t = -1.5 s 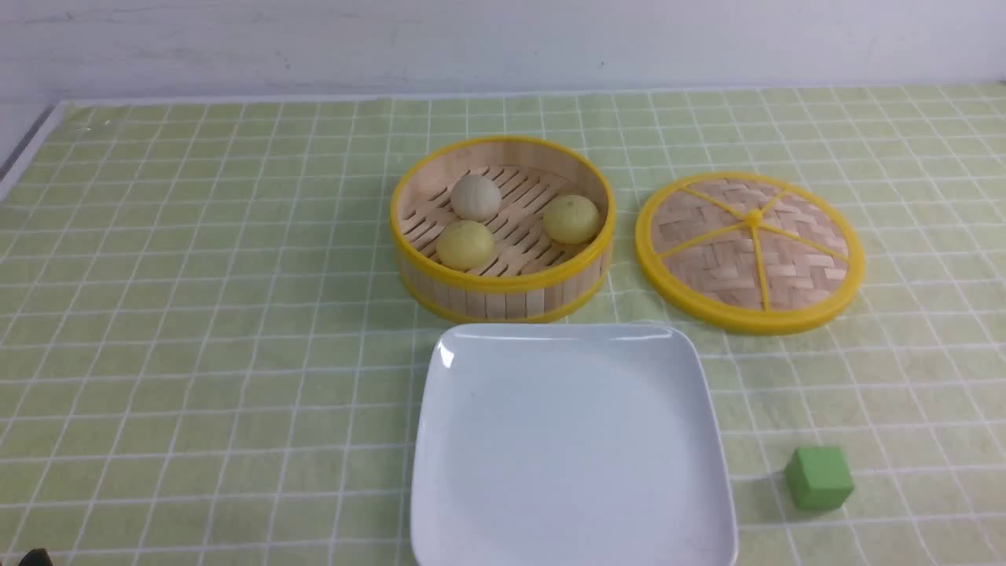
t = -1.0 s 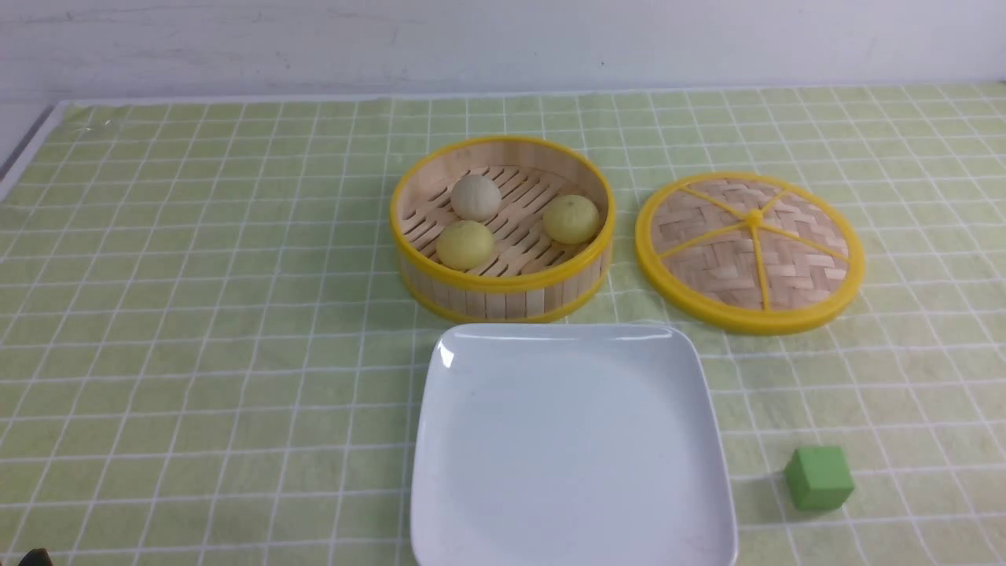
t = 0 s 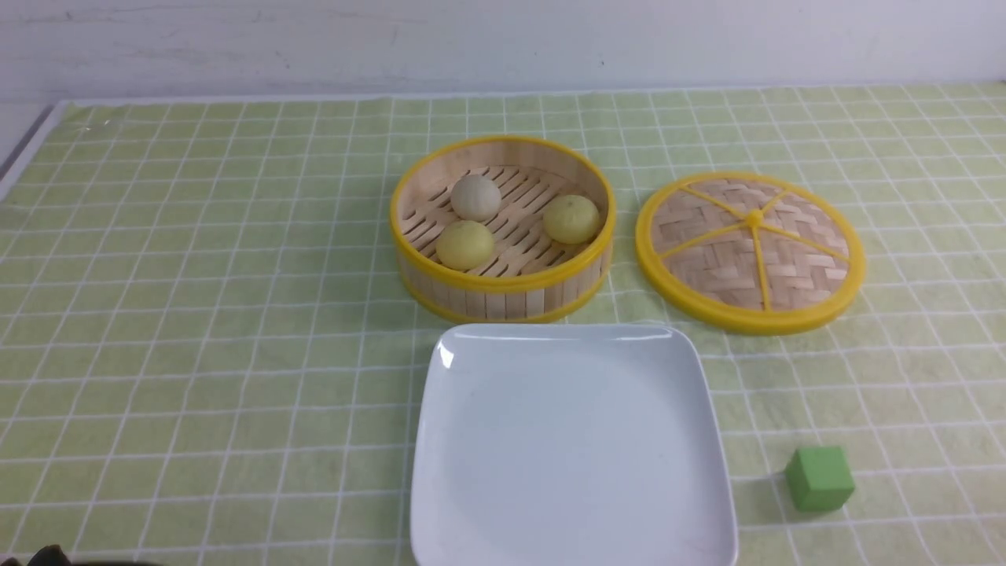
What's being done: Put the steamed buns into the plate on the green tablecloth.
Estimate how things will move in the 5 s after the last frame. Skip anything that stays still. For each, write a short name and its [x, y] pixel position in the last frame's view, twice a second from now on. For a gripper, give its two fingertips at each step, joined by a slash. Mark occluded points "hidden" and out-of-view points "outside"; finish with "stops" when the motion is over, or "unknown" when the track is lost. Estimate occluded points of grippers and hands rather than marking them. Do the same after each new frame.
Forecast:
yellow steamed bun: [572, 219] [572, 219] [572, 219] [572, 219] [572, 219] [580, 224] [620, 254] [634, 369] [633, 448] stops
robot's left gripper: outside [97, 557]/[102, 533] [96, 557]/[96, 557] [234, 490]/[252, 483] [258, 486]/[306, 465] [256, 473]/[304, 452] [257, 470]/[303, 449] [257, 453]/[293, 436] [258, 441]/[284, 429] [290, 317]/[290, 317] [390, 206]/[425, 202]
robot's right gripper: outside outside outside [804, 445]/[817, 446] [600, 243]/[632, 232] [555, 217]/[578, 204] [621, 162]/[624, 161] [621, 412]/[635, 406] [705, 308]/[740, 288] [984, 511]/[984, 511] outside

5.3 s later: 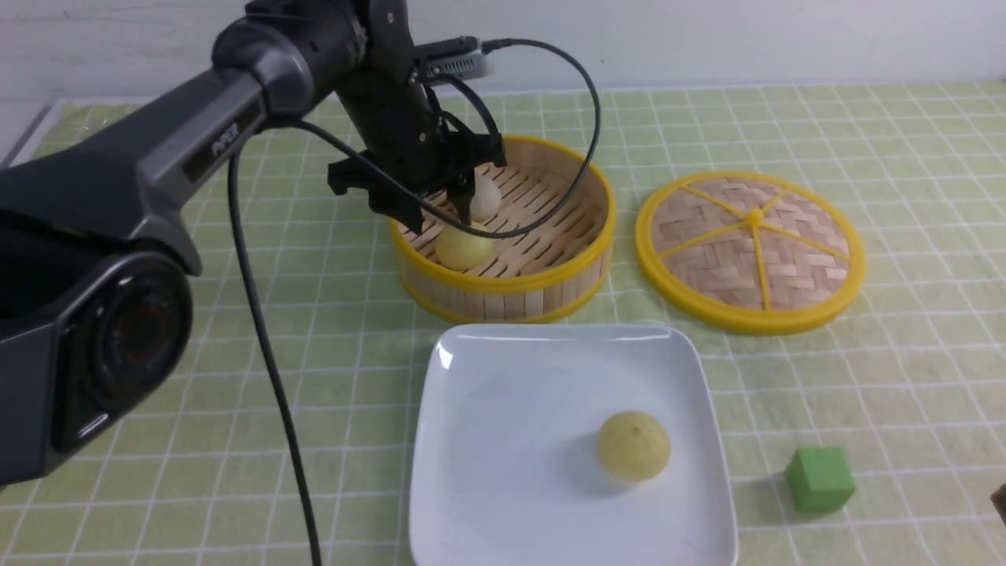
yellow steamed bun: [465, 245] [485, 297] [505, 350] [497, 419] [489, 428] stops
white steamed bun: [476, 197] hidden hidden hidden [476, 197] [476, 197] [479, 198] [503, 267] [527, 336] [544, 391] [539, 390]
robot's left gripper: [422, 222]/[466, 215] [460, 232]/[462, 232] [483, 241]/[488, 241] [500, 365]/[553, 369] [475, 190]/[477, 190] [450, 187]/[497, 175] [475, 206]/[479, 206] [403, 80]/[406, 80] [529, 357]/[538, 357] [528, 391]/[576, 393] [476, 299]/[528, 310]
robot's right gripper: outside [1004, 504]/[1004, 503] [1000, 506]/[1001, 505] [999, 506]/[1001, 504] [996, 500]/[999, 498] [994, 497]/[998, 494] [993, 497]/[998, 493] [994, 504]/[1001, 498] [993, 505]/[1002, 498] outside outside

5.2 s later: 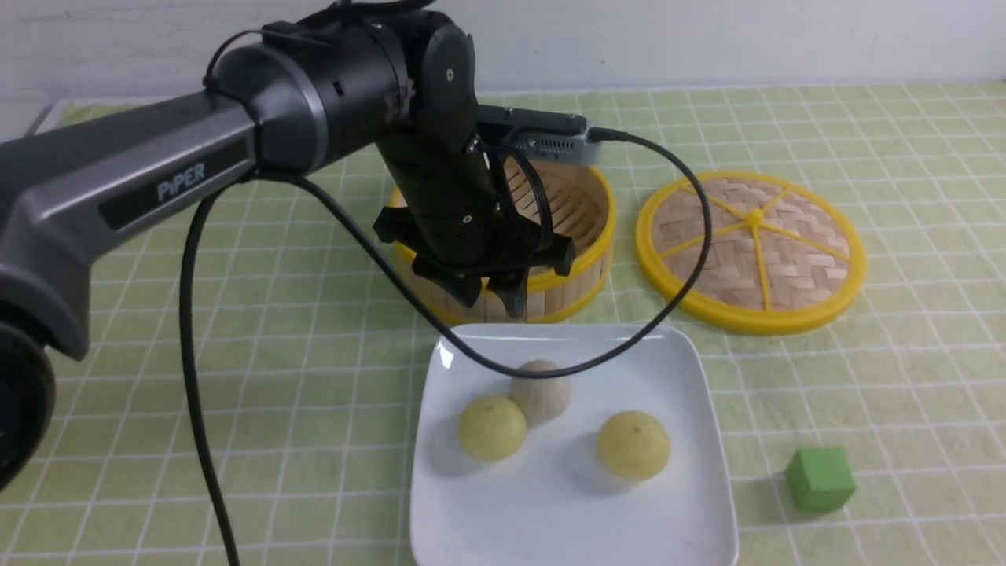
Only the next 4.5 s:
robot's left gripper: [479, 296]/[522, 305] [495, 306]/[496, 306] [458, 289]/[458, 289] [270, 170]/[270, 170] [76, 436]/[77, 436] [131, 563]/[132, 563] [102, 547]/[105, 548] outside outside outside

